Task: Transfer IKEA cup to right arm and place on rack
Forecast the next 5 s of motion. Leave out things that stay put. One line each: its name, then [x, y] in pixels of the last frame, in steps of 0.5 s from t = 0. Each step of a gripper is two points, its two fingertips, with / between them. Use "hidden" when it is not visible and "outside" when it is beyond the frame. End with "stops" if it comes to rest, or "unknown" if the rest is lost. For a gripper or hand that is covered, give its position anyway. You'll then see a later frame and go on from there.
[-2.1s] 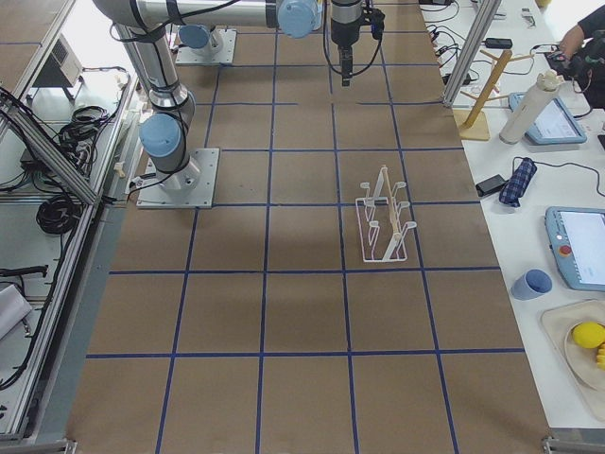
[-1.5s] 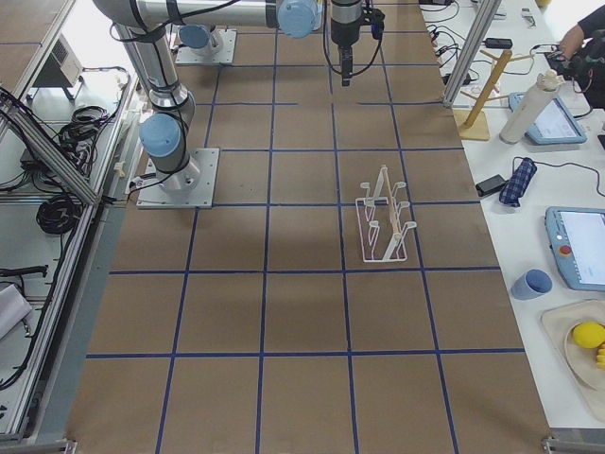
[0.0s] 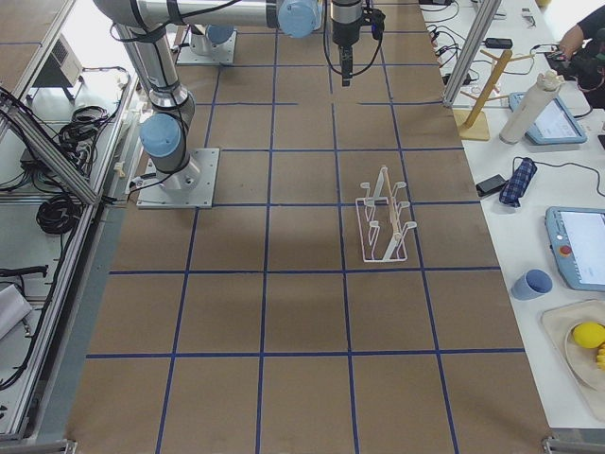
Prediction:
robot's left gripper: outside outside outside outside outside outside outside outside outside outside [347, 3]/[347, 3]
robot's right gripper: [344, 67]/[346, 86] [344, 67]/[346, 86] [344, 67]/[346, 87] [343, 67]/[345, 87] [343, 67]/[345, 87] [343, 66]/[345, 86] [343, 65]/[345, 85] [343, 65]/[345, 86] [347, 62]/[346, 87] [338, 46]/[329, 75] [331, 22]/[317, 51]

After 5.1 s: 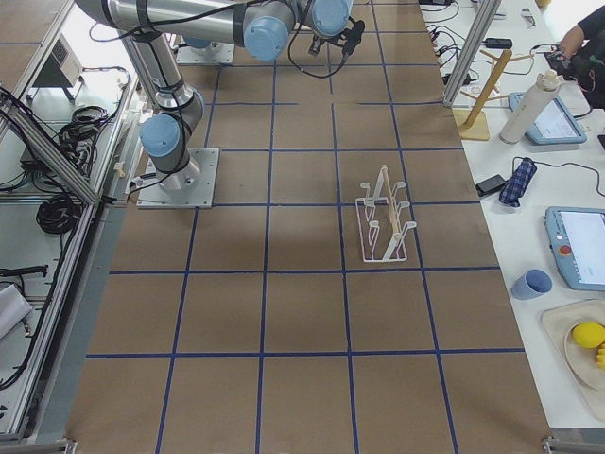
robot's left gripper: [346, 8]/[345, 8] [338, 19]/[338, 19] [334, 16]/[334, 15] [334, 11]/[334, 11] [335, 8]/[336, 8] [335, 8]/[336, 8] [336, 8]/[336, 8] [335, 8]/[336, 7] [334, 7]/[335, 6] [332, 11]/outside [331, 14]/outside
robot's right gripper: [330, 16]/[317, 45] outside/[319, 27] outside/[326, 22] outside/[316, 15] outside/[315, 13] outside/[326, 11] outside/[325, 10] outside/[321, 6] outside/[324, 3] outside/[326, 3] [352, 1]/[333, 11]

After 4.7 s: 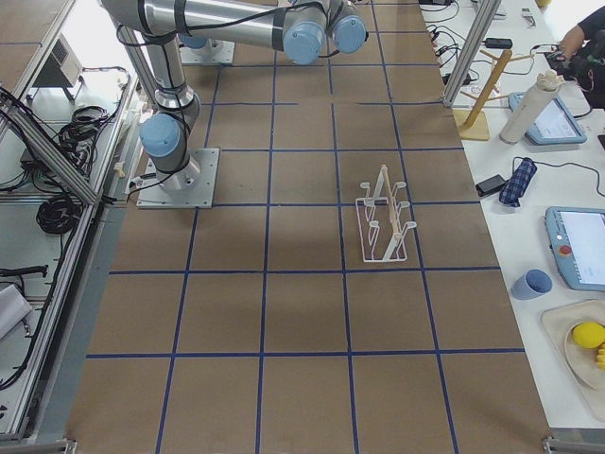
light blue cup: hidden hidden hidden hidden [347, 129] [355, 157] [363, 172] [367, 179] [368, 181] [370, 183] [366, 189]
robot's left gripper: [330, 14]/outside [333, 14]/outside [331, 26]/[340, 10] [328, 33]/[334, 32] [335, 3]/[336, 13] outside outside outside stops
robot's right gripper: outside/[328, 4] [353, 10]/[334, 22] [349, 49]/[336, 66] [341, 87]/[335, 105] [353, 117]/[352, 134] [361, 150]/[363, 168] [369, 163]/[372, 181] [370, 167]/[374, 185] [370, 168]/[374, 186] [372, 170]/[377, 188] [376, 163]/[383, 187]

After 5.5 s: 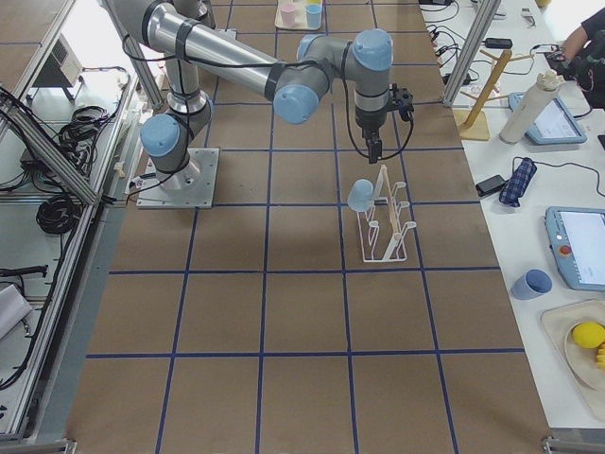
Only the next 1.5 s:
robot's right gripper: [367, 138]/[373, 162] [356, 90]/[361, 112] [338, 57]/[344, 77] [332, 55]/[337, 73]

